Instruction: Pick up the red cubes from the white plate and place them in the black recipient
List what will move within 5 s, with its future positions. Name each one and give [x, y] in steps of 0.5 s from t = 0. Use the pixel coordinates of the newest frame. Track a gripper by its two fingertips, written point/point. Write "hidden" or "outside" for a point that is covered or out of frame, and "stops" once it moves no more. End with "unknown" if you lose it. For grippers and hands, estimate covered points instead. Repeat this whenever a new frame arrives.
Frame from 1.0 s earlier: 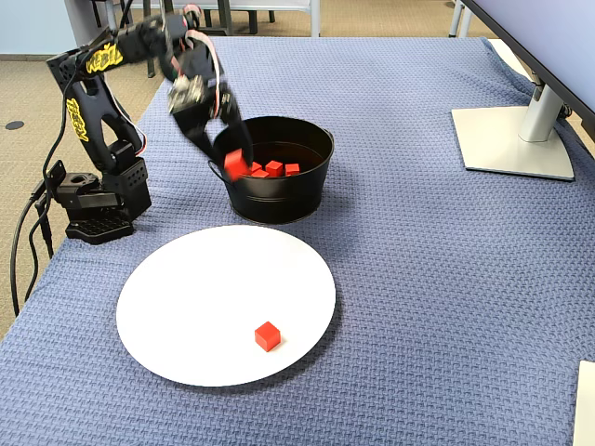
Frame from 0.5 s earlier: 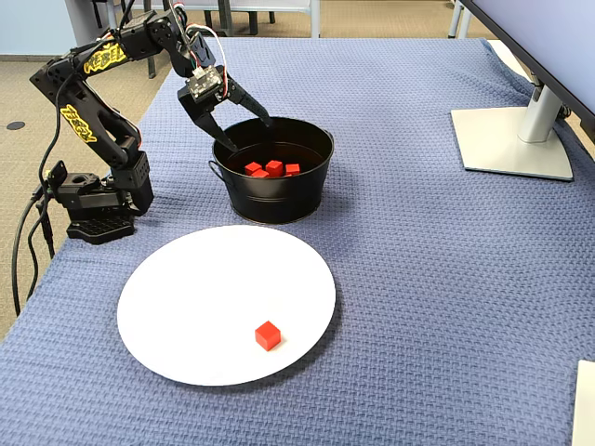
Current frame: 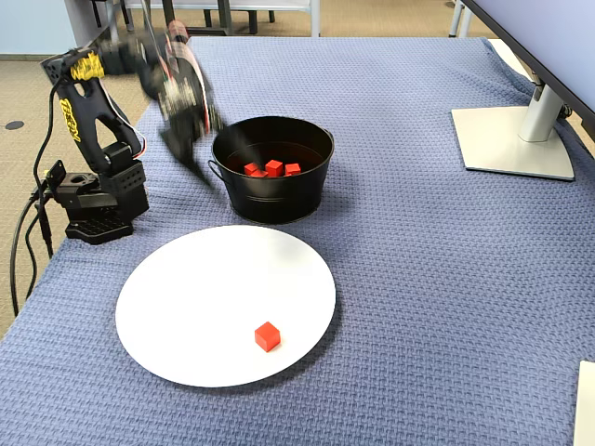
red cube: [268, 336] [268, 336] [268, 336] [268, 336] [265, 337] [254, 329] [254, 264] [266, 163] [300, 161] hidden hidden
gripper: [232, 202]/[256, 189] [245, 304]/[268, 293] [255, 332]/[274, 320] [253, 345]/[273, 333] [255, 360]/[272, 349] [253, 359]/[256, 357] [256, 291]/[260, 290] [268, 163]/[270, 161] [273, 132]/[291, 120] [242, 171]/[255, 165] [214, 199]/[221, 197]

